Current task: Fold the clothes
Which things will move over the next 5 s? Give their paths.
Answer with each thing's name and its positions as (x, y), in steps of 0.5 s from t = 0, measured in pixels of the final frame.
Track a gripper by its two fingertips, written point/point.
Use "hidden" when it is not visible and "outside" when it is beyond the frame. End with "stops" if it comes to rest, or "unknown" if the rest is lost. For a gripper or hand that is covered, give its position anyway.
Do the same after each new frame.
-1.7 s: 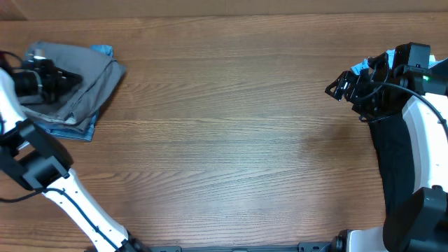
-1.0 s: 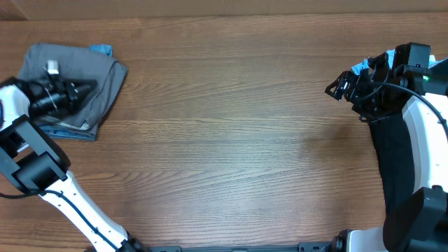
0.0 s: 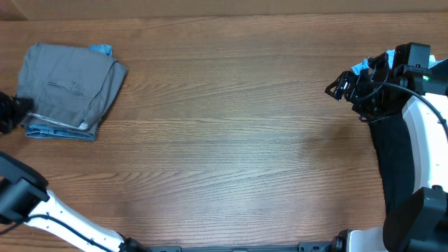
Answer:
robot's left gripper: (34, 104)/(34, 101) (42, 43)/(55, 17) (22, 56)/(45, 28) stops
robot's right gripper: (326, 92)/(352, 107) (326, 91)/(352, 107) (326, 92)/(352, 107) (323, 91)/(350, 105) (311, 153)/(348, 133) outside/(389, 224) (321, 152)/(362, 132) (310, 143)/(345, 134) (311, 145)/(345, 140) stops

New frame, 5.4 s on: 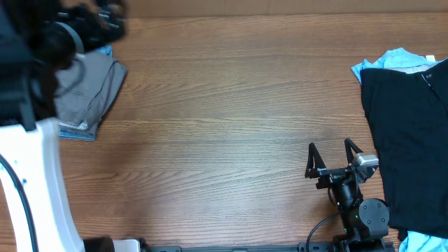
robot's left gripper: (79, 23)/(117, 6) (134, 75)/(179, 75) (137, 122)/(176, 125) (137, 130)/(173, 136) (132, 143)/(168, 145) (124, 148)/(162, 149) (117, 149)/(155, 148) stops

